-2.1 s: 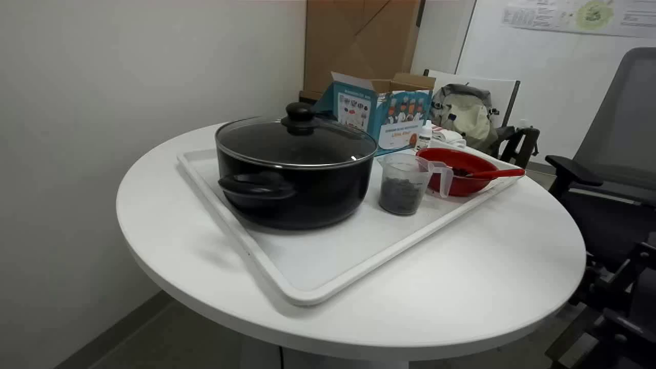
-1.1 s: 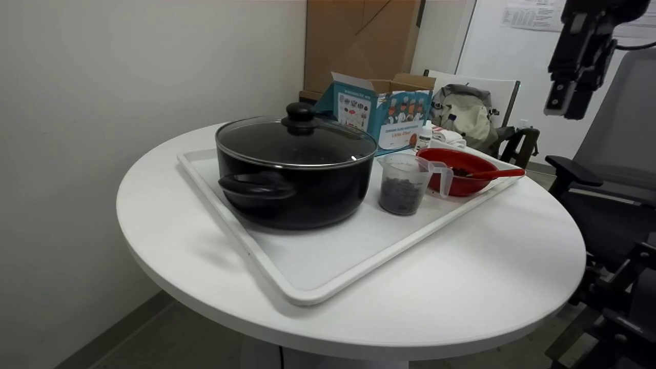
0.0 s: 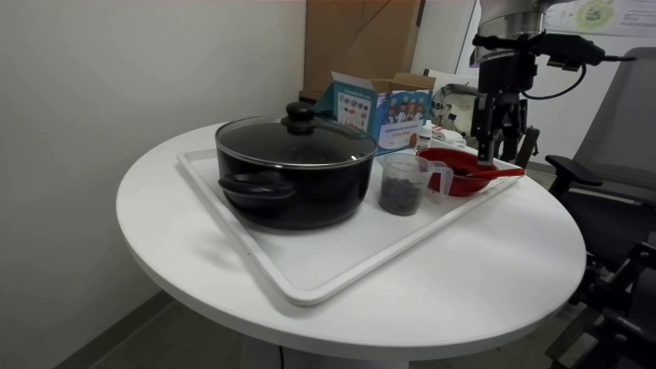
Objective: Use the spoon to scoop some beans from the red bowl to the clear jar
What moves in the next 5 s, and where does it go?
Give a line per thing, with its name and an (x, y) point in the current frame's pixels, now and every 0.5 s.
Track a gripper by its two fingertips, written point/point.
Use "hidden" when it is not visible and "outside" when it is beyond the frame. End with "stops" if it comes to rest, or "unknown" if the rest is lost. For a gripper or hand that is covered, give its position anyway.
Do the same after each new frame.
red-handled metal spoon: (480, 174) (480, 174) (480, 174) (480, 175) (481, 175) (485, 171) (484, 162) (482, 152) (480, 141) (470, 145) (461, 145)
gripper: (508, 160)/(486, 166) (506, 171)/(484, 178) (513, 179)/(494, 185) (509, 184)/(502, 187) (512, 184)/(508, 186) (518, 182)/(514, 184) (518, 170)/(514, 171) (523, 157)/(519, 158) (519, 148)/(516, 149) (513, 149)/(512, 152) (506, 149)/(506, 152)

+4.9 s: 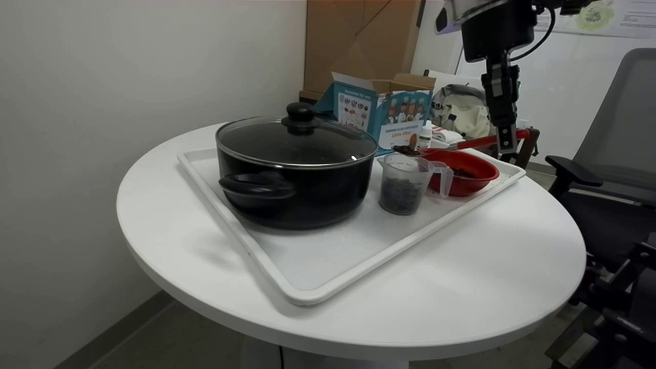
red-handled metal spoon: (461, 145) (459, 146) (455, 148) (455, 146) (465, 140) (475, 137) (472, 134) (470, 122) (474, 112) (476, 104) (478, 91)
gripper: (507, 149)/(506, 152) (505, 148)/(504, 153) (501, 150)/(501, 154) (501, 142)/(501, 147) (514, 133)/(514, 138) (530, 125)/(530, 130) (522, 121)/(523, 126) (519, 102)/(520, 106) (524, 88)/(525, 90) (525, 80)/(526, 81) (528, 61)/(530, 60)

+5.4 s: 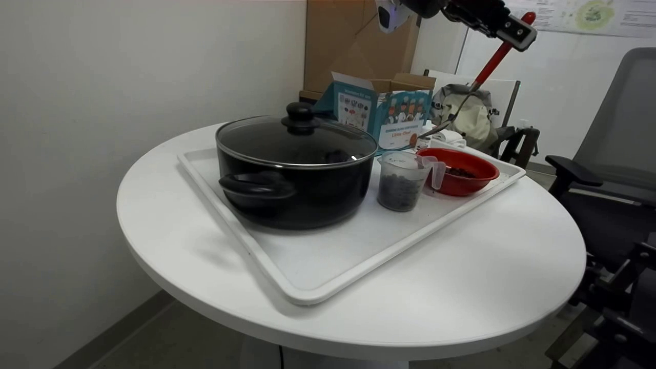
red-handled metal spoon: (479, 81) (474, 83) (451, 95) (460, 130) (490, 130) (519, 116) (534, 111) (538, 117) (524, 129) (509, 141) (494, 154)
clear plastic measuring jar: (403, 181) (403, 181) (403, 181) (403, 181) (388, 172) stops
gripper: (531, 46)/(532, 44) (529, 46)/(529, 43) (498, 71)/(497, 70) (509, 117)/(508, 119) (537, 130)/(537, 133) (572, 113)/(572, 116) (594, 115)/(594, 117) (594, 112)/(596, 112) (588, 119)/(590, 116) (560, 140)/(559, 136) (547, 146)/(544, 144)

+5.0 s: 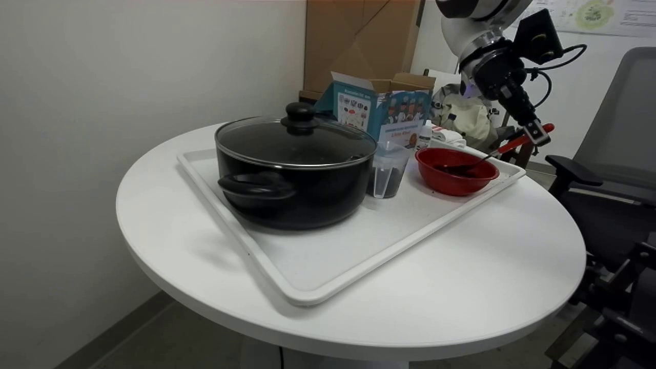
red-handled metal spoon: (494, 154) (496, 156) (505, 158) (509, 162) (503, 166) (493, 170) (480, 172) (474, 174) (475, 174) (479, 171) (478, 162)
gripper: (547, 146)/(544, 144) (547, 142)/(545, 142) (553, 140)/(552, 142) (557, 142)/(557, 144) (555, 153)/(554, 155) (537, 160)/(536, 163) (517, 173)/(516, 176) (514, 178)/(513, 182) (513, 180)/(513, 184) (519, 178)/(519, 181) (524, 170)/(524, 173)

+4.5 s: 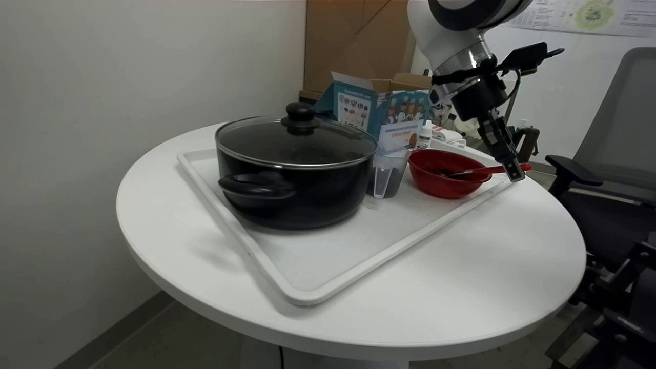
red-handled metal spoon: (479, 171) (478, 162) (475, 155) (465, 140) (456, 129) (449, 118) (442, 126) (433, 131) (427, 133) (426, 131) (431, 129)
gripper: (518, 178)/(518, 181) (523, 170)/(523, 173) (522, 162)/(522, 165) (511, 149)/(512, 151) (502, 140)/(502, 142) (496, 124)/(495, 126) (489, 131)/(488, 133) (479, 136)/(478, 139) (474, 135)/(472, 138) (472, 130)/(470, 133) (477, 124)/(475, 127)

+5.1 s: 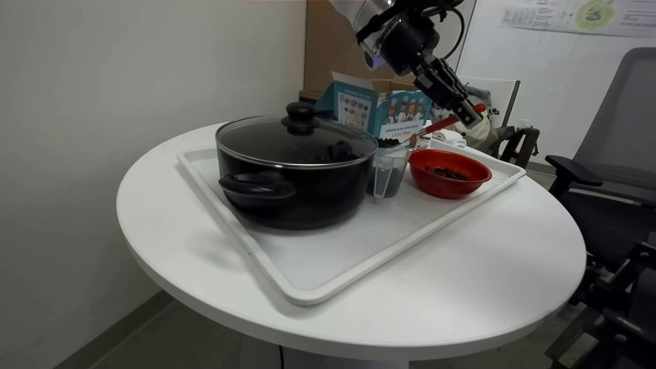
red-handled metal spoon: (432, 128) (436, 126) (440, 123) (442, 119) (444, 115) (446, 110) (446, 104) (445, 104) (446, 111) (454, 120) (470, 126)
gripper: (478, 124)/(476, 126) (485, 118)/(483, 120) (490, 112)/(487, 114) (492, 109)/(489, 110) (495, 100)/(492, 100) (499, 94)/(496, 93) (499, 88)/(495, 85) (496, 83)/(491, 79) (493, 89)/(489, 86) (501, 113)/(498, 113) (532, 123)/(531, 124)

